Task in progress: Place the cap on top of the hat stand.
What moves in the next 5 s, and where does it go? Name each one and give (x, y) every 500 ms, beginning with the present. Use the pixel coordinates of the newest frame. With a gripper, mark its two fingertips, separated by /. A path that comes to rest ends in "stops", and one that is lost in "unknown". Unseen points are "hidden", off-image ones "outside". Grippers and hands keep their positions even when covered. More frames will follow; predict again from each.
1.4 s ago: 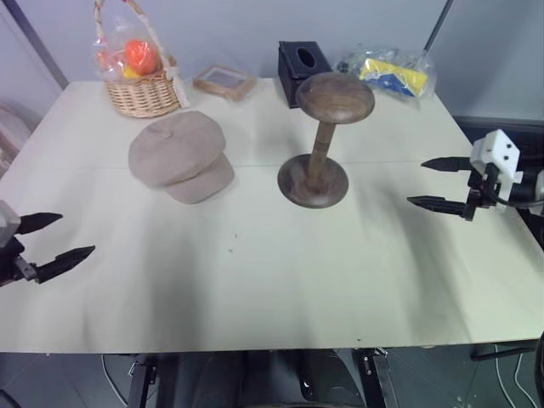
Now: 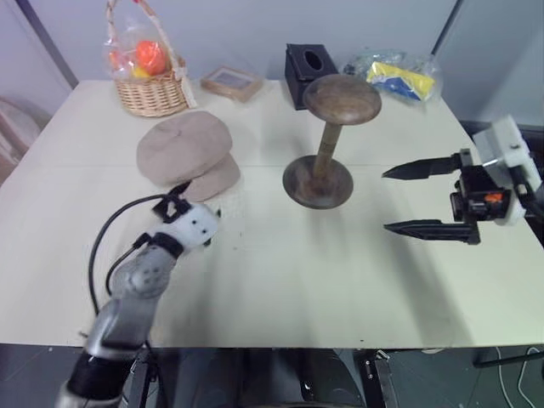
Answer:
beige newsboy cap: (187, 155) (186, 154) (183, 150) (200, 132) (274, 51) (358, 36) (354, 114) (342, 129) (338, 128) (332, 128) (327, 126)
left gripper: (191, 181)/(220, 210) (212, 163)/(223, 189) (197, 159)/(204, 176) (202, 147)/(206, 152) (254, 60)/(255, 64) (318, 53)/(316, 57) (325, 136)/(322, 140) (283, 185)/(280, 212) (178, 155)/(183, 191) (182, 128)/(177, 165) (199, 112)/(189, 149)
right gripper: (382, 176)/(383, 226) (388, 155)/(389, 209) (395, 139)/(391, 196) (404, 131)/(395, 187) (447, 108)/(428, 163) (485, 90)/(457, 143) (490, 90)/(460, 145) (467, 114)/(441, 167) (380, 160)/(359, 212) (332, 161)/(309, 201) (311, 164)/(301, 180)

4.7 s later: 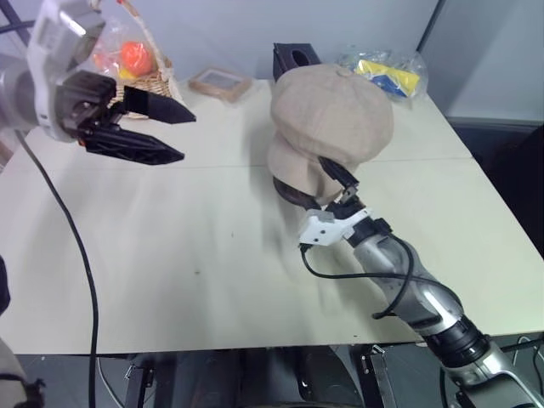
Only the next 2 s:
beige newsboy cap: (329, 127) (326, 126) (323, 126) (319, 126) (315, 126)
left gripper: (196, 120)/(184, 157) (201, 107)/(191, 144) (199, 106)/(189, 142) (195, 104)/(186, 140) (191, 103)/(184, 139)
right gripper: (319, 156)/(293, 190) (306, 168)/(307, 173) (318, 172)/(315, 186) (332, 176)/(324, 202) (347, 181)/(334, 218)

